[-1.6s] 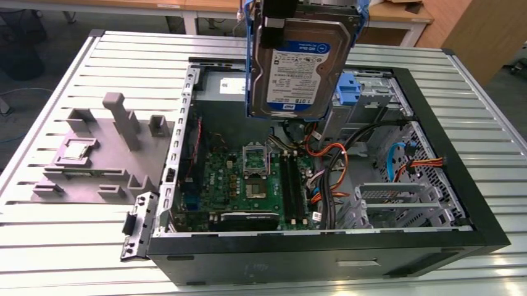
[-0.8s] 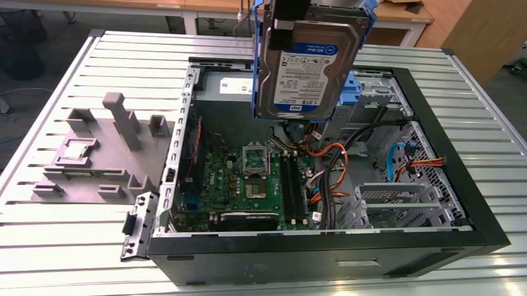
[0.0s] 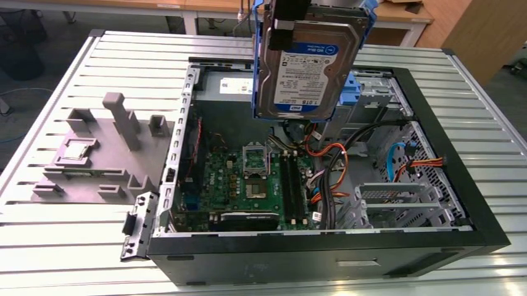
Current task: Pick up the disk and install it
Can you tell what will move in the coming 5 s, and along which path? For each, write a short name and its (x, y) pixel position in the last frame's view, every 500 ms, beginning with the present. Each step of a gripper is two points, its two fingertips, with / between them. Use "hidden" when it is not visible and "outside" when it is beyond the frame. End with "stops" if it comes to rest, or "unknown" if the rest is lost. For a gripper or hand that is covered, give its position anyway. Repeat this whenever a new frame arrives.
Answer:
hard disk in blue caddy: (305, 63) (306, 66) (307, 69) (314, 71) (317, 73) (319, 74) (321, 77) (321, 79) stops
gripper: (275, 35)/(276, 50) (275, 36)/(276, 51) (276, 41)/(277, 56) (284, 43)/(286, 58) (288, 44)/(290, 59) (288, 45)/(291, 60) (289, 49)/(291, 64) (289, 49)/(291, 65) (289, 49)/(291, 65) (289, 49)/(292, 65) (295, 49)/(297, 65)

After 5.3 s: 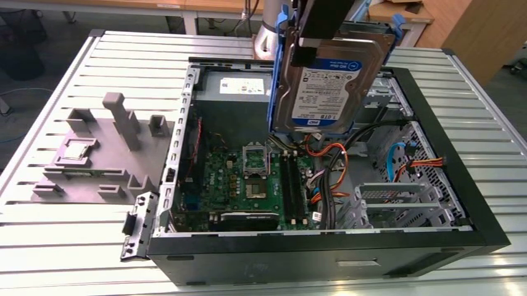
hard disk in blue caddy: (327, 80) (328, 82) (329, 84) (330, 85) (332, 86) (333, 86) (333, 87) (333, 88) (334, 90) (339, 92) (341, 96)
gripper: (295, 50)/(298, 65) (296, 52)/(299, 68) (296, 55)/(299, 71) (298, 56)/(301, 72) (300, 56)/(304, 72) (300, 56)/(304, 72) (301, 56)/(304, 73) (301, 59)/(304, 75) (302, 60)/(306, 77) (307, 61)/(311, 78) (309, 67)/(313, 84)

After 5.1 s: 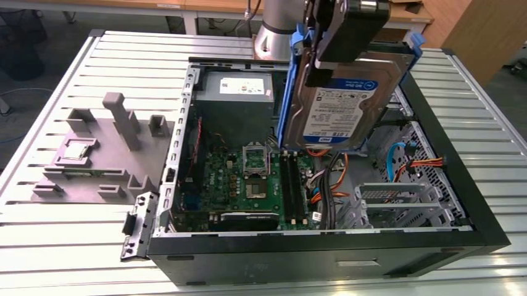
hard disk in blue caddy: (342, 97) (342, 98) (343, 98) (345, 98) (348, 98) (350, 100) (353, 103) (356, 106) (359, 108) (362, 110) (365, 112)
gripper: (309, 68)/(313, 85) (309, 68)/(313, 85) (309, 68)/(313, 86) (309, 68)/(313, 86) (314, 68)/(318, 86) (320, 69)/(324, 86) (320, 71)/(325, 88) (322, 76)/(326, 95) (332, 78)/(337, 96) (336, 79)/(342, 98) (337, 83)/(343, 102)

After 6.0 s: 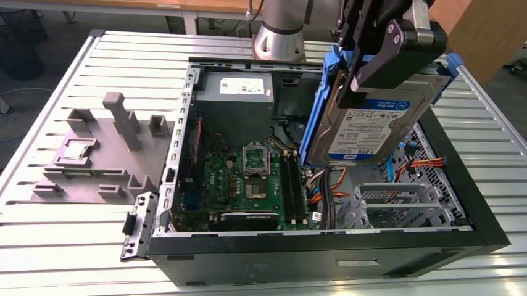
hard disk in blue caddy: (371, 116) (372, 117) (373, 119) (374, 120) (375, 123) (380, 126) (384, 129) (387, 133) (393, 136) (399, 138) (402, 139)
gripper: (339, 85)/(345, 104) (339, 85)/(345, 104) (340, 85)/(346, 104) (344, 87)/(350, 105) (344, 93)/(350, 112) (350, 97)/(357, 116) (356, 100)/(362, 120) (358, 105)/(365, 124) (366, 108)/(373, 127) (372, 109)/(379, 129) (377, 111)/(384, 130)

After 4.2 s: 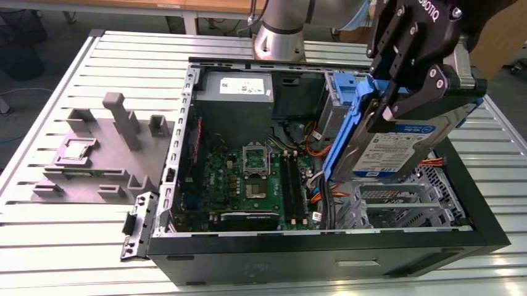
hard disk in blue caddy: (396, 136) (400, 138) (404, 140) (407, 143) (410, 145) (414, 146) (417, 147) (421, 147) (424, 149) (427, 150) (429, 151)
gripper: (368, 108)/(375, 128) (374, 110)/(382, 129) (378, 112)/(386, 131) (380, 115)/(388, 135) (383, 117)/(391, 136) (390, 117)/(399, 137) (393, 119)/(402, 138) (396, 120)/(406, 139) (399, 121)/(409, 140) (403, 122)/(413, 141) (407, 123)/(417, 143)

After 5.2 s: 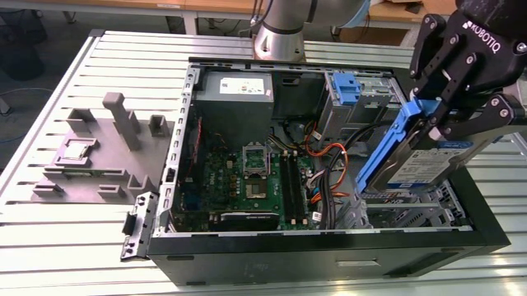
hard disk in blue caddy: (431, 151) (432, 153) (434, 154) (435, 155) (435, 156) (434, 158) (433, 160) (431, 161) (423, 170) (411, 184) (399, 198)
gripper: (409, 124)/(419, 143) (411, 125)/(421, 145) (413, 126)/(423, 146) (414, 128)/(424, 148) (414, 130)/(424, 150) (414, 132)/(423, 152) (413, 134)/(423, 154) (412, 136)/(421, 156) stops

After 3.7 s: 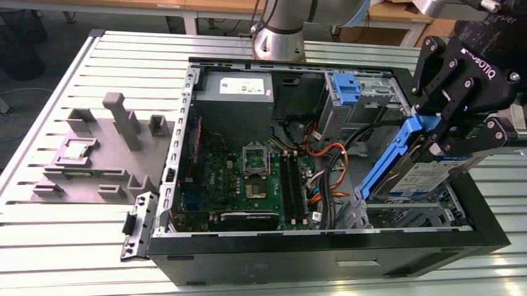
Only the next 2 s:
hard disk in blue caddy: (431, 162) (418, 176) (406, 190) (394, 203) (381, 217)

